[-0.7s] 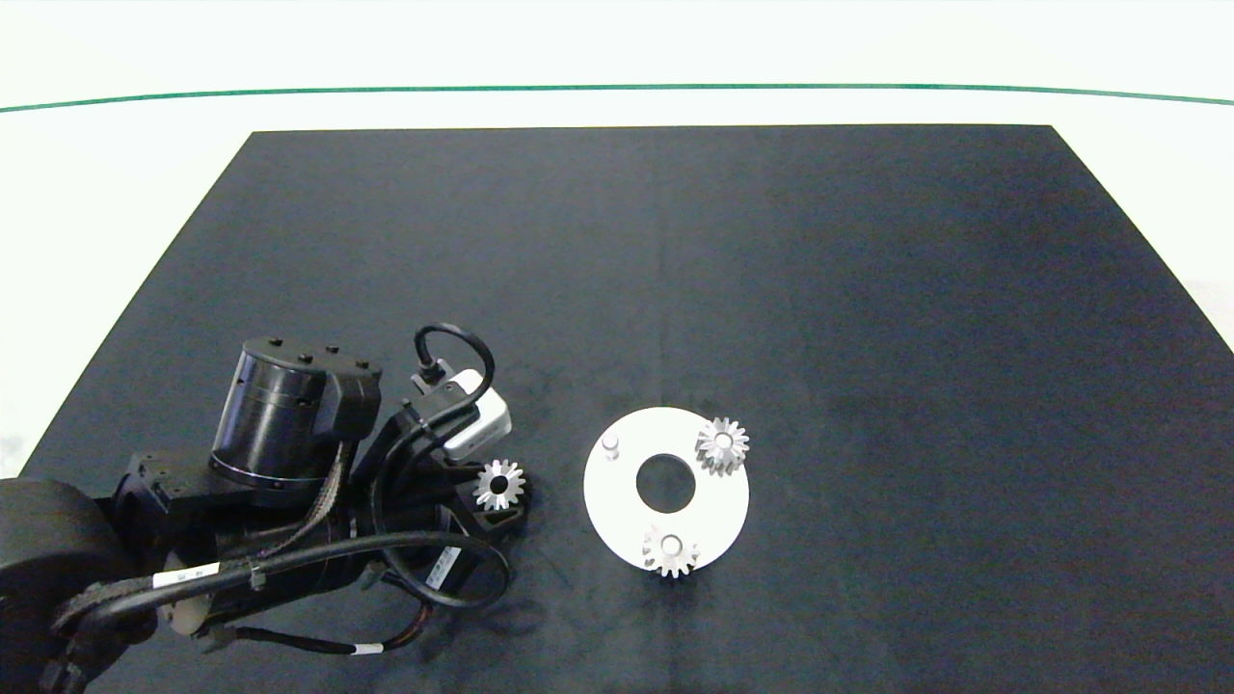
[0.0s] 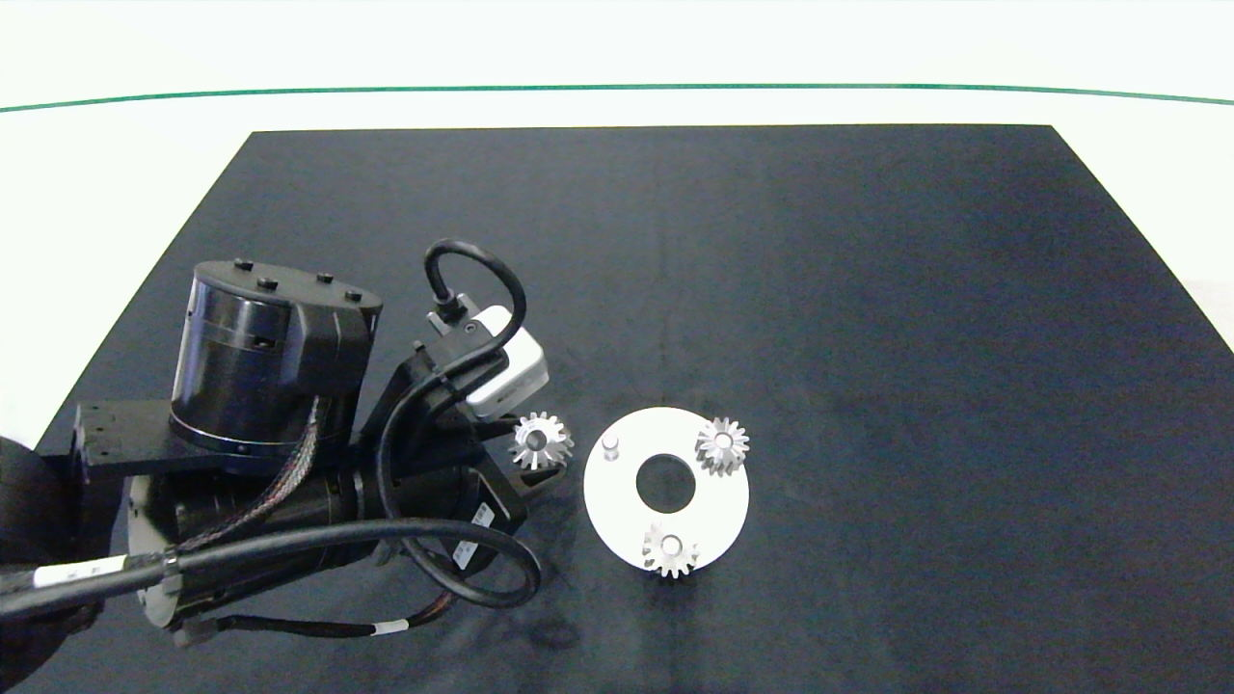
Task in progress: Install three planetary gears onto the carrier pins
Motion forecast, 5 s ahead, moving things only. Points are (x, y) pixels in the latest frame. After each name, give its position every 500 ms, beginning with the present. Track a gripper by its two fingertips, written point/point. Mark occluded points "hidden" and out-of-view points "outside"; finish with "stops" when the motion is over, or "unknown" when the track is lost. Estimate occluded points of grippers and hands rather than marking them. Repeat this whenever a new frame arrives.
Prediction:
small silver gear: (540, 441) (593, 434) (620, 438) (620, 438) (613, 432) (608, 430) (605, 428) (605, 428) (608, 437) stops
robot's left gripper: (542, 452)/(543, 452) (602, 439)/(602, 440) (624, 453)/(625, 454) (620, 445)/(621, 446) (615, 443)/(615, 444) (608, 442)/(609, 443) (605, 439)/(606, 440) (576, 394)/(641, 489) (578, 393)/(644, 489) (562, 393)/(628, 492) (215, 319)/(329, 400)

